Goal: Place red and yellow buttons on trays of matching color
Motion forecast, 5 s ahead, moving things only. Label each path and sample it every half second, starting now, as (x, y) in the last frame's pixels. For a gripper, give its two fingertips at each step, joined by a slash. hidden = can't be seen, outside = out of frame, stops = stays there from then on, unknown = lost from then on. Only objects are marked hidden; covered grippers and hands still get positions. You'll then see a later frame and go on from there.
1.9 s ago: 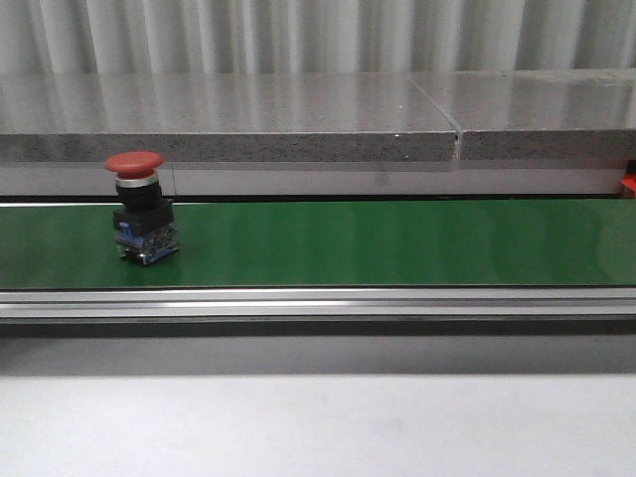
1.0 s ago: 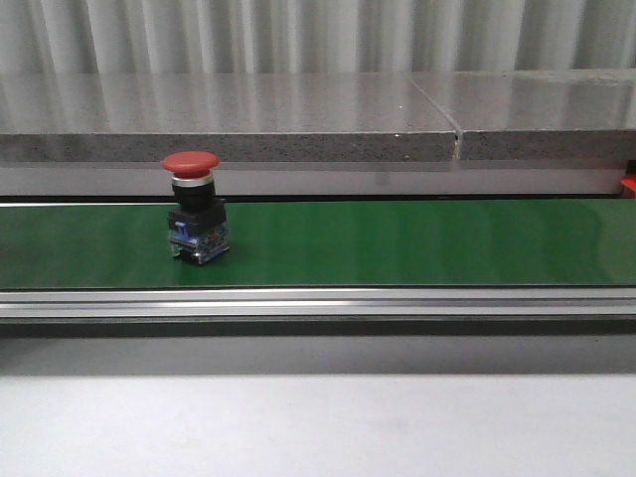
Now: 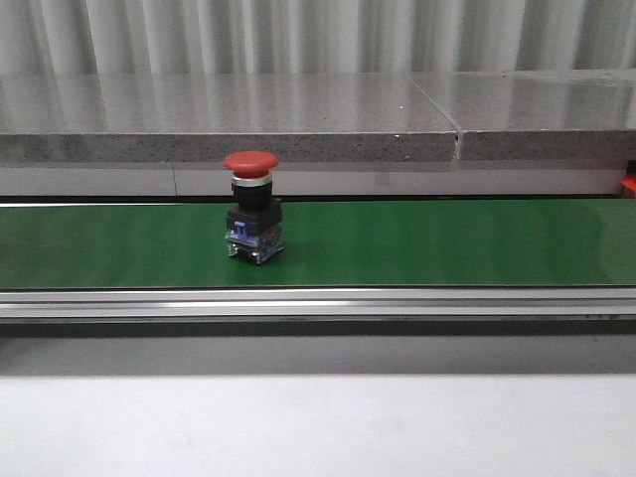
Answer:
red push button: (253, 207) (286, 207) (317, 207) (349, 206) (381, 206) (412, 206) (444, 203) (468, 186) hidden hidden hidden
yellow push button: hidden (3, 221) (15, 209) (41, 209) (69, 208) (99, 208) (131, 207) (163, 207) (193, 207) (224, 207) (256, 206)
robot's right gripper: outside outside outside outside (622, 61)/outside (435, 167)/(498, 161) (411, 179)/(445, 175) (521, 27)/(557, 28) outside outside outside

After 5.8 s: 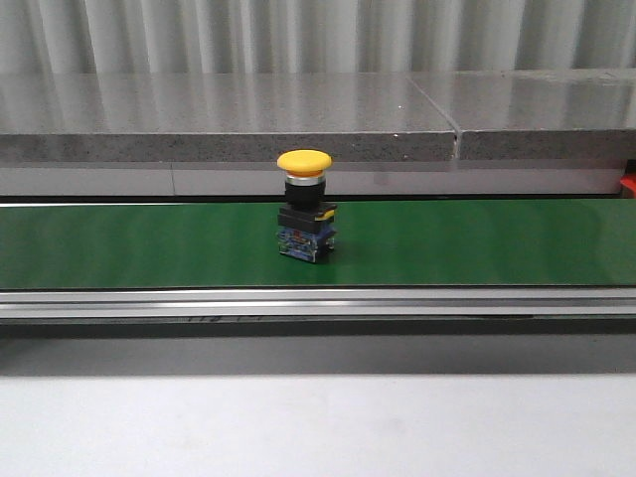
yellow push button: (306, 206) (338, 206) (369, 205) (401, 205) (433, 205) (452, 206) hidden hidden hidden hidden hidden
robot's right gripper: outside outside outside (486, 138)/(538, 135) (413, 197)/(465, 184) (428, 193)/(456, 186) outside outside stops

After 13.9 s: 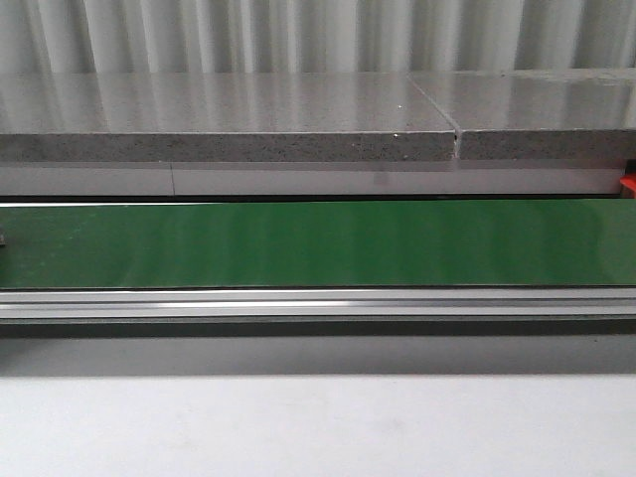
red push button: (1, 236) (16, 222) (32, 208) (56, 202) (88, 202) (116, 202) (144, 202) (172, 201) (201, 201) (230, 201) (258, 201)
yellow push button: hidden hidden hidden hidden hidden hidden hidden hidden hidden (4, 224) (13, 207)

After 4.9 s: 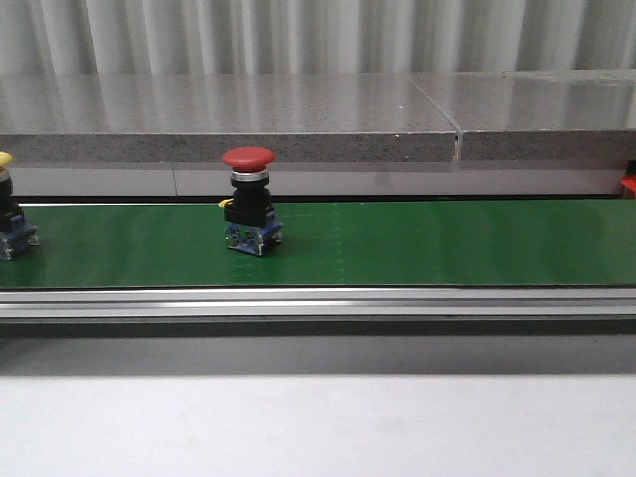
red push button: (251, 201) (282, 201) (313, 201) (340, 201) (372, 200) (402, 199) (426, 172) hidden hidden hidden hidden
yellow push button: (8, 207) (33, 206) (58, 205) (85, 205) (116, 204) (145, 204) (173, 204) (206, 203) (238, 203) (267, 203) (296, 203)
robot's right gripper: outside outside outside outside (469, 152)/(530, 146) (389, 179)/(440, 171) (404, 161)/(435, 157) outside outside outside outside

